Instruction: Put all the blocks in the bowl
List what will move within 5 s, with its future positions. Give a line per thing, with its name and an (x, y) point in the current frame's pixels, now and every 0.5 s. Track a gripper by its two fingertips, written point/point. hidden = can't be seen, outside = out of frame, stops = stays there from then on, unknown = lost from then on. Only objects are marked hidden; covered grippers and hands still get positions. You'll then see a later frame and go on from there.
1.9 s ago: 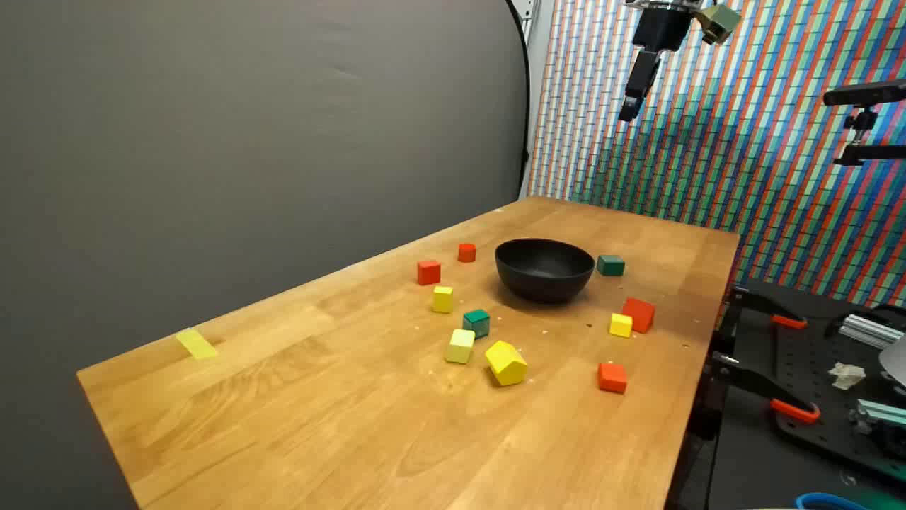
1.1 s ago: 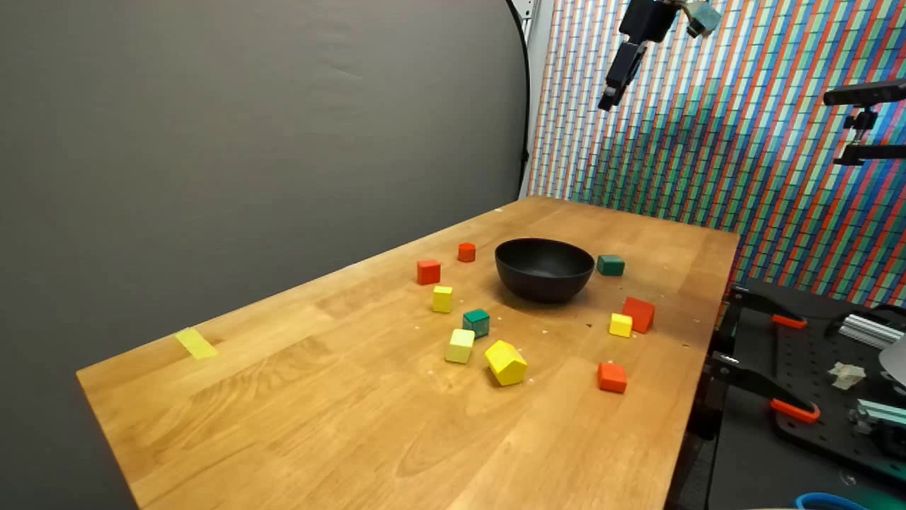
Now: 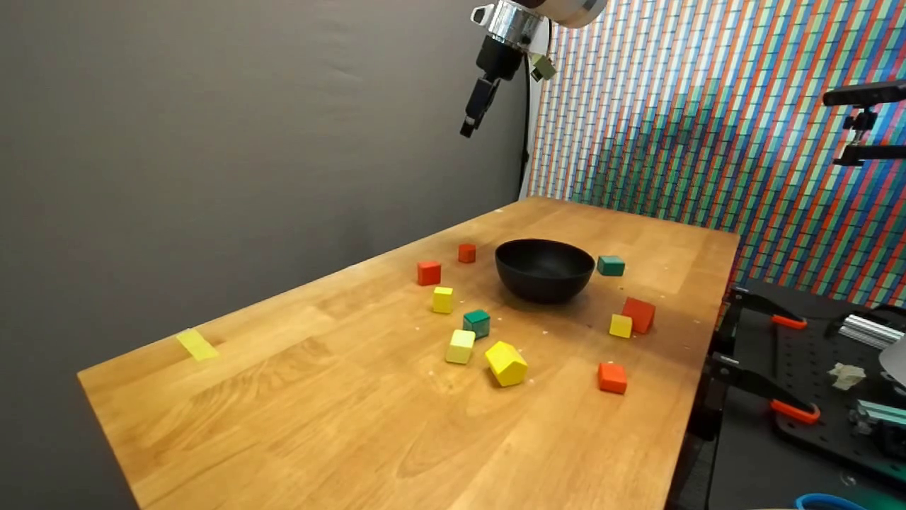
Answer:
gripper: (473, 128)/(466, 136) (477, 171)/(469, 180) (482, 215)/(473, 226) (476, 231)/(464, 243) (474, 239)/(463, 252) (467, 240)/(460, 247) (469, 202)/(460, 207) (477, 191)/(458, 197) (480, 223)/(462, 230) (482, 244)/(467, 252) (474, 246)/(469, 249)

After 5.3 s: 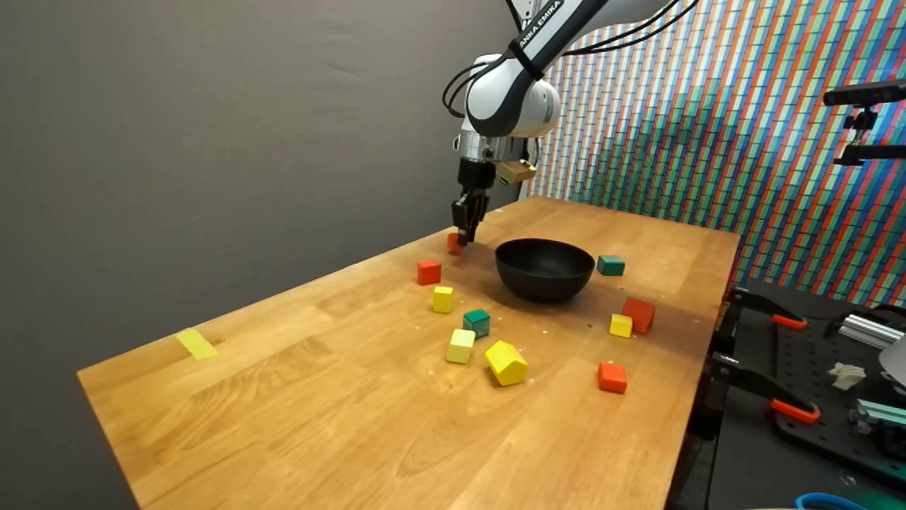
small rounded red block: (456, 244) (455, 246) (454, 246) (454, 246) (458, 244) (461, 241) (475, 207) (507, 222) (549, 272) stops
gripper: (469, 242)/(464, 245) (463, 227)/(462, 228) (469, 219)/(460, 224) (468, 224)/(451, 233) (461, 238)/(450, 245) (465, 238)/(456, 243) (467, 192)/(459, 197) (516, 213)/(508, 216) (552, 243)/(544, 247) (536, 207)/(529, 216) (475, 193)/(465, 203)

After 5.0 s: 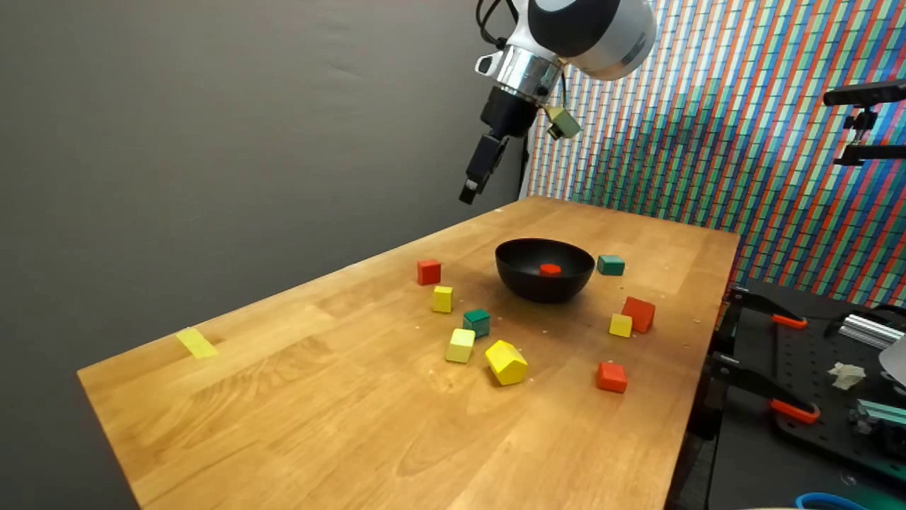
angular red block: (429, 272) (429, 272) (427, 271) (424, 271) (423, 271) (428, 267) (438, 236) (481, 217) (539, 215) (578, 227) (562, 238)
gripper: (475, 193)/(465, 203) (443, 232)/(427, 247) (430, 252)/(414, 269) (445, 245)/(435, 264) (438, 247)/(427, 266) (435, 268)/(429, 277) (442, 241)/(437, 249) (474, 211)/(469, 217) (548, 218)/(547, 224) (585, 236)/(591, 242) (558, 234)/(563, 242)

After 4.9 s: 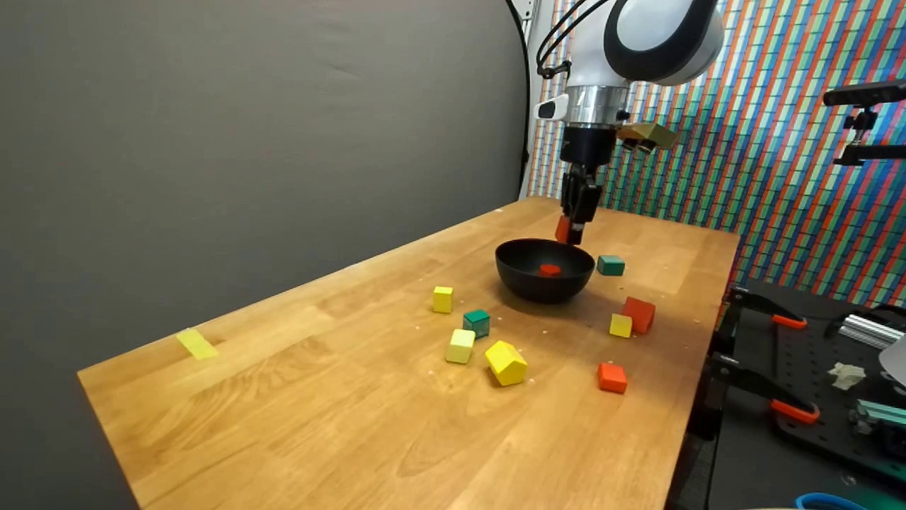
angular red block: (566, 231) (550, 256) (535, 278) (535, 278) (535, 278) (535, 278) (535, 278) (535, 278) (537, 277) (541, 277) (545, 276)
small yellow cube: (443, 299) (443, 299) (443, 299) (443, 299) (443, 299) (443, 298) (444, 296) (451, 256) hidden hidden hidden
gripper: (568, 236)/(574, 243) (552, 196)/(552, 209) (557, 191)/(557, 206) (499, 187)/(512, 204) (445, 237)/(454, 254) (437, 285)/(440, 304) (438, 292)/(440, 300) (436, 266)/(437, 271) (490, 209)/(491, 213) (520, 232)/(521, 236) (505, 209)/(509, 222)

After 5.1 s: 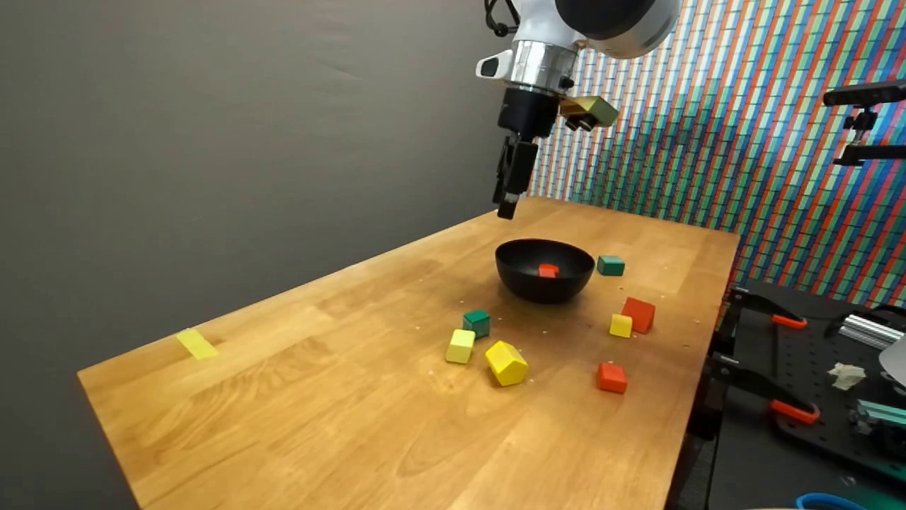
dark green cube: (476, 323) (476, 323) (476, 323) (475, 322) (471, 319) (462, 268) (511, 217) (524, 268) stops
gripper: (498, 204)/(505, 218) (479, 237)/(502, 259) (468, 277)/(499, 303) (462, 305)/(492, 328) (467, 319)/(478, 327) (456, 272)/(465, 281) (507, 217)/(513, 225) (533, 219)/(547, 234) (522, 203)/(542, 227) (492, 235)/(524, 259) (474, 279)/(498, 308)

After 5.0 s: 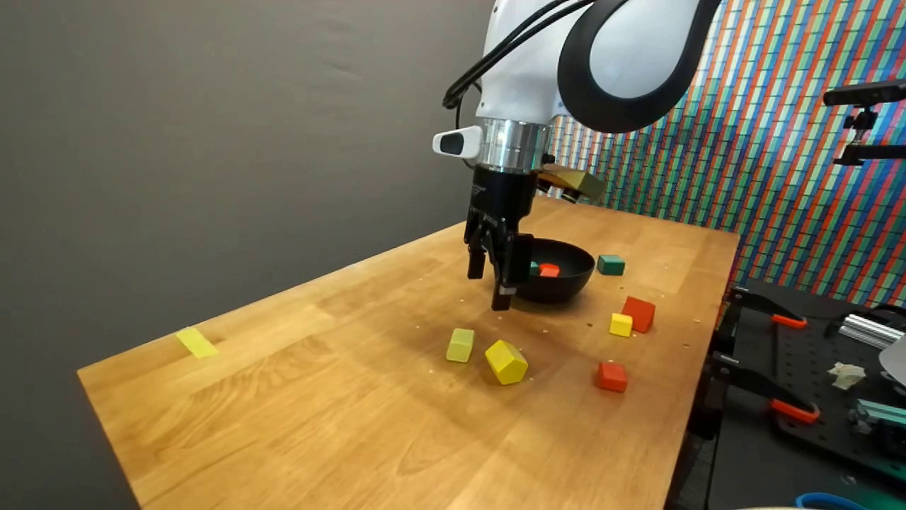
pale lime block: (460, 346) (460, 346) (459, 344) (448, 345) (432, 350) (432, 350) (432, 348) (460, 257) (533, 194) (568, 200) (556, 242)
gripper: (474, 279)/(498, 308) (484, 314)/(511, 344) (471, 337)/(490, 365) (458, 347)/(465, 361) (442, 345)/(452, 367) (423, 344)/(438, 377) (419, 349)/(427, 365) (445, 264)/(454, 277) (522, 191)/(529, 201) (561, 203)/(568, 212) (543, 215)/(556, 229)

